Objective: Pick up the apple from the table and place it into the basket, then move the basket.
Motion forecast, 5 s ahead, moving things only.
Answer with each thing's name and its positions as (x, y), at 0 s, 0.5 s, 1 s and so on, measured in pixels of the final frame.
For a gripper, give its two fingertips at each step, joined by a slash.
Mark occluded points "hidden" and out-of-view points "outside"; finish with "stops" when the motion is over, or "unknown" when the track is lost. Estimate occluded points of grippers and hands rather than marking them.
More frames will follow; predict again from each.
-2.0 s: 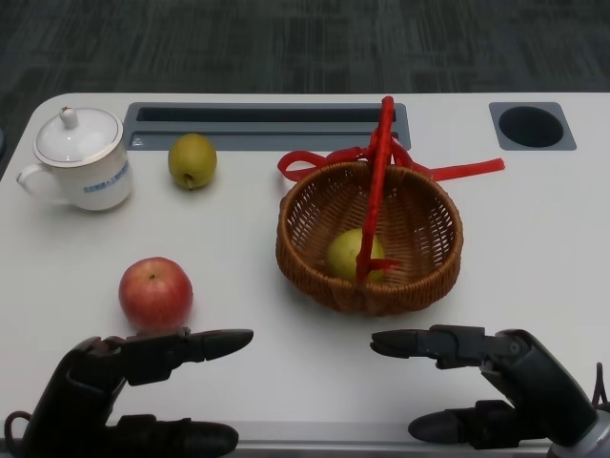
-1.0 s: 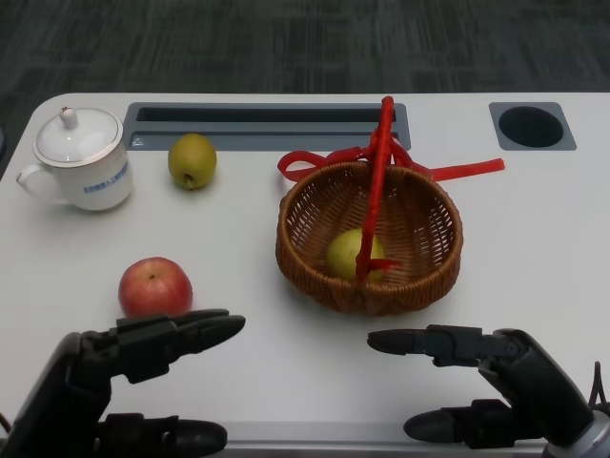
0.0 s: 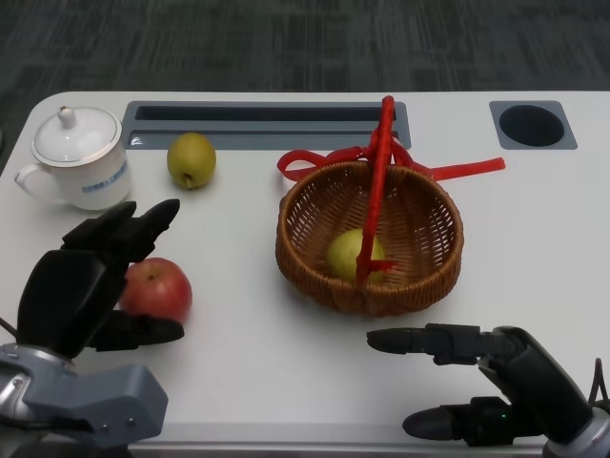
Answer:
red apple: (156, 295) (166, 289) (175, 283) (200, 254) (235, 211) (306, 196) (328, 199) (327, 214) (324, 225) stops
green pear: (356, 257) (356, 257) (356, 257) (356, 257) (356, 257) (356, 257) (357, 255) (363, 247) stops
left gripper: (182, 331)/(178, 202) (196, 326)/(196, 218) (210, 320)/(213, 233) (235, 299)/(243, 216) (267, 267)/(282, 177) (333, 254)/(354, 163) (354, 252)/(371, 152) (350, 265)/(351, 119) (326, 276)/(332, 119) (289, 317)/(297, 175) (264, 338)/(271, 204)
right gripper: (404, 425)/(368, 340) (406, 425)/(369, 340) (407, 425)/(371, 340) (405, 425)/(369, 341) (401, 425)/(365, 343) (400, 425)/(363, 344) (402, 422)/(366, 341) (413, 421)/(377, 337) (457, 364)/(423, 280) (460, 296)/(419, 219) (440, 293)/(386, 231)

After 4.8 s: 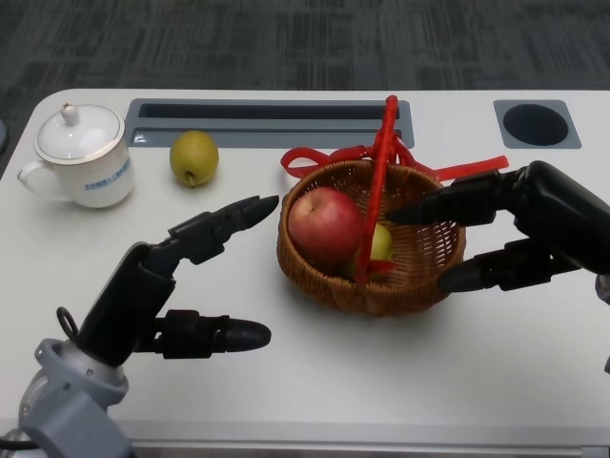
red apple: (324, 226) (324, 226) (326, 227) (325, 231) (331, 224) (372, 189) (454, 131) (476, 120) (473, 129) (465, 137) (465, 137)
wicker basket with red handle: (370, 229) (370, 229) (371, 229) (368, 227) (373, 217) (414, 190) (489, 152) (503, 152) stops
green pear: (362, 251) (362, 251) (364, 250) (362, 249) (368, 240) (410, 210) (491, 169) (498, 161) (499, 168) (499, 174) (499, 174)
left gripper: (270, 336)/(277, 199) (255, 342)/(261, 211) (247, 347)/(252, 221) (250, 345)/(252, 225) (251, 337)/(250, 225) (247, 336)/(247, 230) (230, 354)/(230, 252) (220, 375)/(222, 276) (226, 381)/(231, 286) (237, 376)/(246, 290) (236, 373)/(247, 289)
right gripper: (439, 282)/(387, 217) (442, 309)/(386, 253) (441, 323)/(390, 267) (432, 316)/(396, 255) (431, 302)/(400, 247) (455, 271)/(427, 221) (500, 215)/(484, 172) (507, 213)/(488, 168) (509, 214)/(490, 156) (504, 206)/(499, 131) (485, 237)/(480, 148)

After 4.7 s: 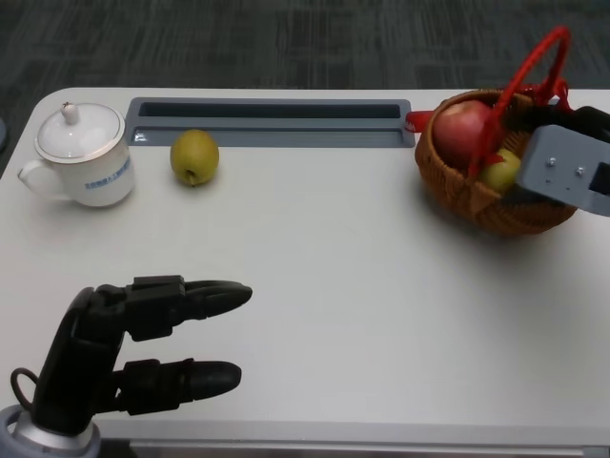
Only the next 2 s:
left gripper: (240, 374)/(251, 292) (234, 372)/(245, 287) (227, 371)/(239, 282) (222, 370)/(234, 276) (221, 375)/(235, 281)
right gripper: (501, 200)/(504, 119) (474, 261)/(464, 167) (448, 322)/(424, 214) (395, 350)/(362, 255) (383, 353)/(350, 268)

